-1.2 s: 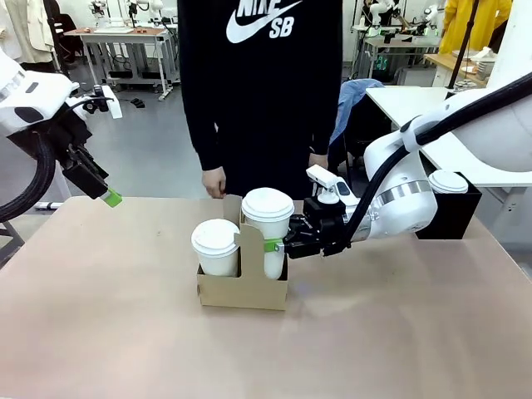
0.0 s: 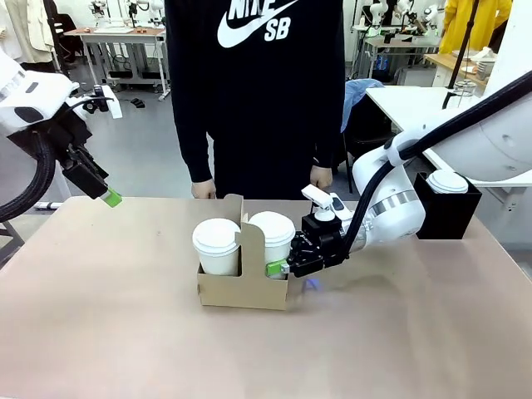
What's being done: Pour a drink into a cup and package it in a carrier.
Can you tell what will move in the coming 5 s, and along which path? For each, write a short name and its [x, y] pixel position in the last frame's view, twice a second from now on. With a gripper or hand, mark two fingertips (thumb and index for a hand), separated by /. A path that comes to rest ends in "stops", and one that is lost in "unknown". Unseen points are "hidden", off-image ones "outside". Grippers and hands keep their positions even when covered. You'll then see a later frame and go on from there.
brown cardboard cup carrier: [243, 263] [243, 263] [243, 263] [243, 263] [243, 263] [243, 263] [243, 263] [243, 263] [240, 257] [277, 201] [319, 148]
white lidded paper cup: [271, 249] [271, 254] [271, 254] [271, 254] [271, 254] [271, 254] [271, 254] [271, 254] [269, 247] [293, 189] [323, 136]
white lidded paper cup: [219, 253] [219, 253] [219, 253] [219, 253] [219, 253] [219, 253] [219, 253] [219, 253] [216, 244] [260, 193] [310, 145]
hand on the left: [214, 199]/[208, 204] [230, 193]/[224, 199] [234, 192]/[229, 199] [234, 193]/[229, 199] [234, 193]/[228, 199] [235, 196]/[227, 202] [245, 208]/[228, 214] [255, 219]/[229, 225] [249, 205]/[241, 214] [286, 154]/[277, 161] [329, 106]/[318, 112]
hand on the right: [313, 185]/[318, 192] [323, 191]/[327, 198] [328, 195]/[334, 201] [328, 196]/[334, 201] [327, 197]/[333, 201] [326, 196]/[332, 200] [329, 192]/[332, 197] [332, 187]/[332, 193] [328, 179]/[327, 185] outside outside
robot's right gripper: [252, 248]/[267, 267] [265, 240]/[281, 262] [303, 220]/[314, 242] [379, 220]/[371, 236] [414, 241]/[401, 253] stops

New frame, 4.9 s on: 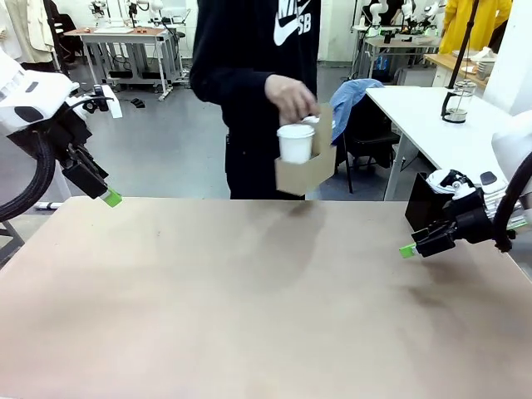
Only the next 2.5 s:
brown cardboard cup carrier: [307, 155] [364, 125] [408, 115] [456, 106] [476, 110] [480, 111]
white lidded paper cup: [312, 143] [364, 115] [398, 107] [441, 104] [465, 109] [470, 110]
white lidded paper cup: [296, 152] [364, 122] [421, 110] [475, 101] hidden hidden
hand on the left: [317, 112]/[305, 119] [376, 86]/[367, 91] [420, 81]/[415, 85] [475, 68]/[471, 74] [500, 75]/[493, 81] [464, 112]/[456, 120]

